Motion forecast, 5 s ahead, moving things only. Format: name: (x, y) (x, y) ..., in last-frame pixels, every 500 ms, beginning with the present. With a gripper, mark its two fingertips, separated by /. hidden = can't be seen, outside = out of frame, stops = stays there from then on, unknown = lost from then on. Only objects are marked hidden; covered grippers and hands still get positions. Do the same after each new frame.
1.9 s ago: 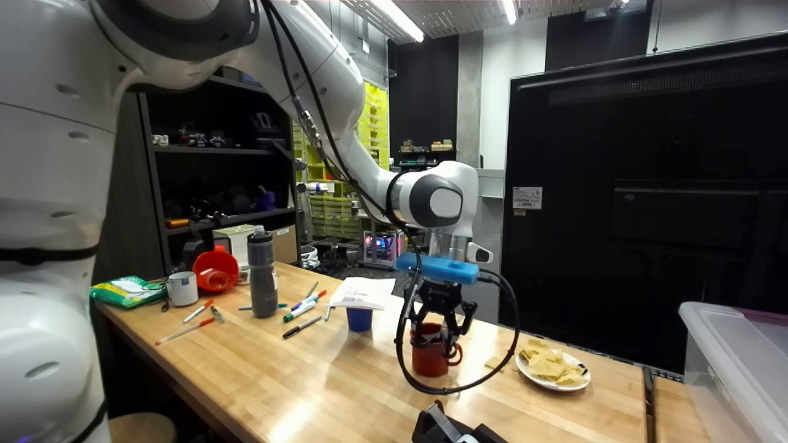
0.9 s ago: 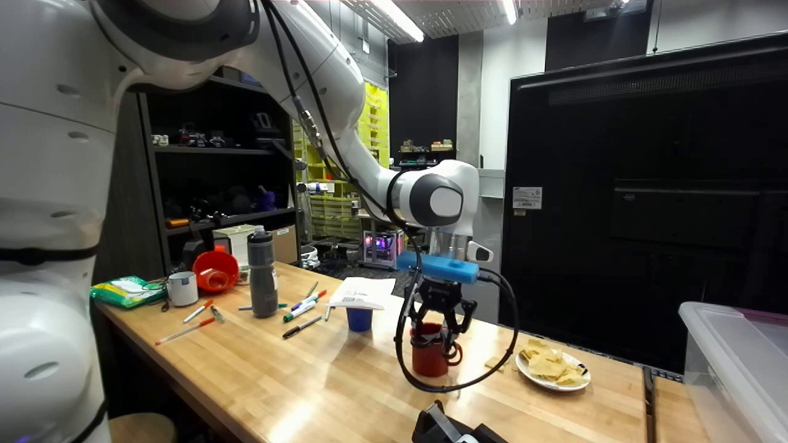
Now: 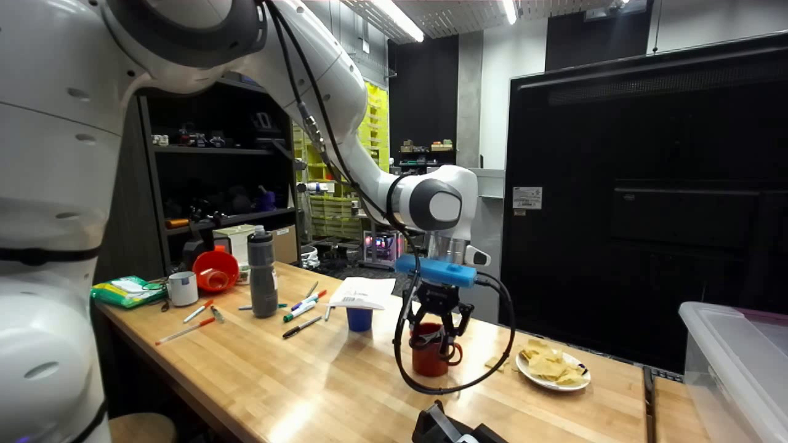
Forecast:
black-handled scissors: (433, 340) (432, 342) (434, 343) (437, 342) (437, 341) (437, 339) (439, 338) (446, 334) (454, 330) (506, 377) (506, 377)
gripper: (443, 354)/(415, 345) (440, 355)/(420, 348) (444, 356)/(421, 348) (448, 357)/(418, 346) (447, 358)/(419, 347) (445, 357)/(422, 348) (448, 355)/(425, 346) (455, 350)/(432, 341) (464, 334)/(440, 325) (466, 324)/(442, 316) (467, 325)/(441, 316)

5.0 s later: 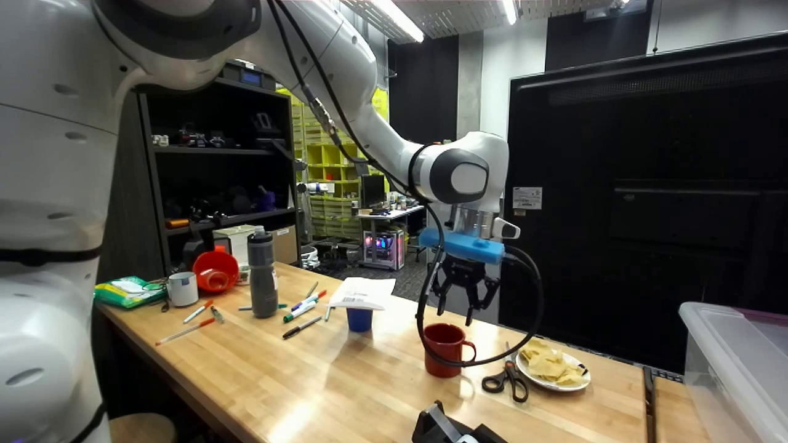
gripper: (467, 325)/(441, 316) (474, 349)/(448, 335) (481, 378)/(452, 361) (499, 389)/(467, 374) (513, 387)/(480, 373) (523, 386)/(492, 375) (522, 385)/(493, 374) (521, 382)/(493, 371) (519, 397)/(491, 385) (521, 404)/(495, 391) (515, 400)/(503, 394)

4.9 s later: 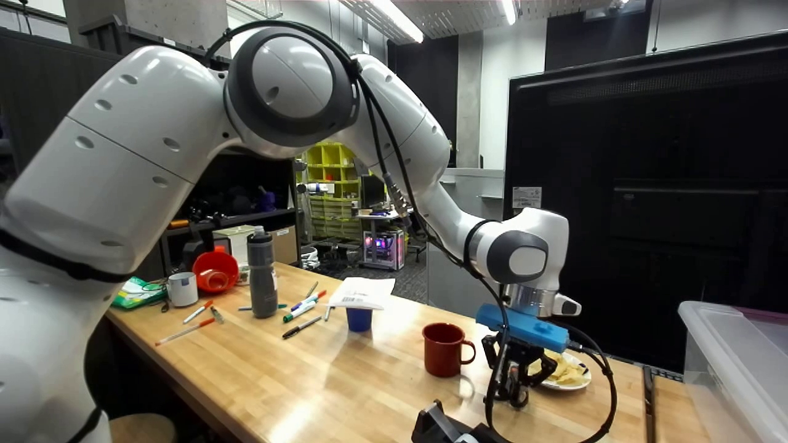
gripper: (515, 401)/(502, 395) (515, 398)/(504, 392) (524, 368)/(513, 363) (525, 342)/(501, 334) (524, 358)/(479, 338) (513, 378)/(476, 359) (503, 389)/(482, 377) (505, 394)/(484, 382) (513, 399)/(495, 388) (518, 397)/(503, 387) (510, 396)/(497, 388)

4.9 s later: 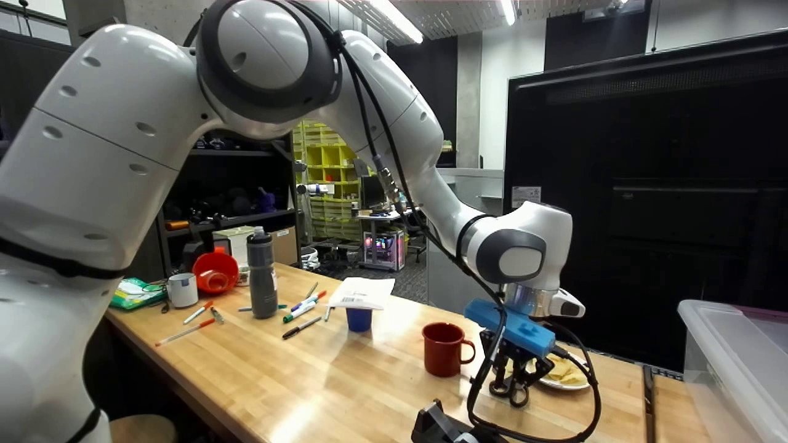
black-handled scissors: (512, 381) (508, 377) (512, 381) (517, 385) (517, 387) (514, 388) (509, 388) (503, 388) (501, 388) (500, 389) (504, 396)
gripper: (511, 396)/(498, 388) (509, 391)/(494, 382) (514, 392)/(492, 380) (526, 400)/(501, 394) (530, 401)/(504, 400) (525, 402)/(505, 402) (519, 400)/(497, 401) (515, 397)/(490, 399) (508, 396)/(485, 397) (506, 398)/(483, 398) (514, 411)/(492, 410)

